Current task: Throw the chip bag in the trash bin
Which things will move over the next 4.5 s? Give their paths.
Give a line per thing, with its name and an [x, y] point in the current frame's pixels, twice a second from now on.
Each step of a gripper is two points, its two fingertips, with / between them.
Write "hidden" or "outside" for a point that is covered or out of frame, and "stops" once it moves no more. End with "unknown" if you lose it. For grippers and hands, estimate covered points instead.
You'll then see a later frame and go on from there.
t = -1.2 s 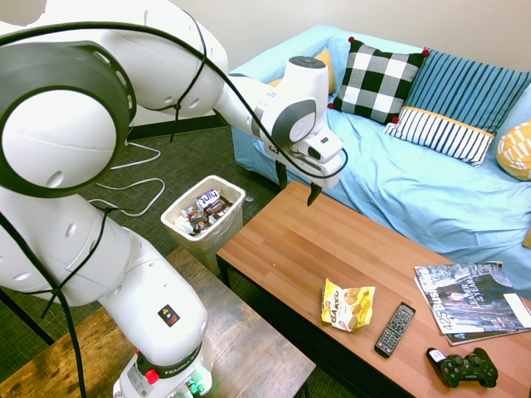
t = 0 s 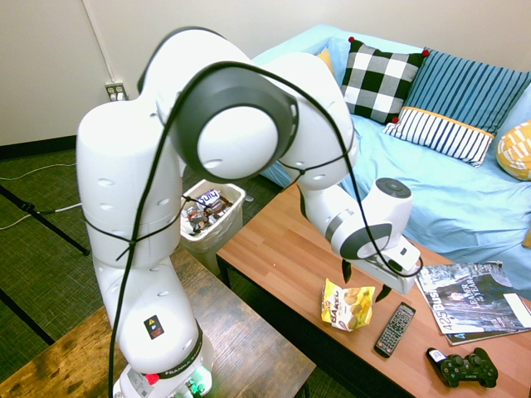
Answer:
yellow chip bag: [347, 305] [347, 305] [347, 305] [345, 305] [342, 302] [338, 276] [284, 203] [210, 159] [192, 183] [193, 193]
gripper: [375, 296]/[348, 279] [376, 314]/[352, 296] [369, 321]/[345, 302] [364, 320]/[346, 306] [359, 317]/[352, 311] [354, 284]/[354, 283] [298, 181]/[298, 181] [220, 153]/[220, 153] [201, 181]/[201, 181] [203, 188]/[203, 188]

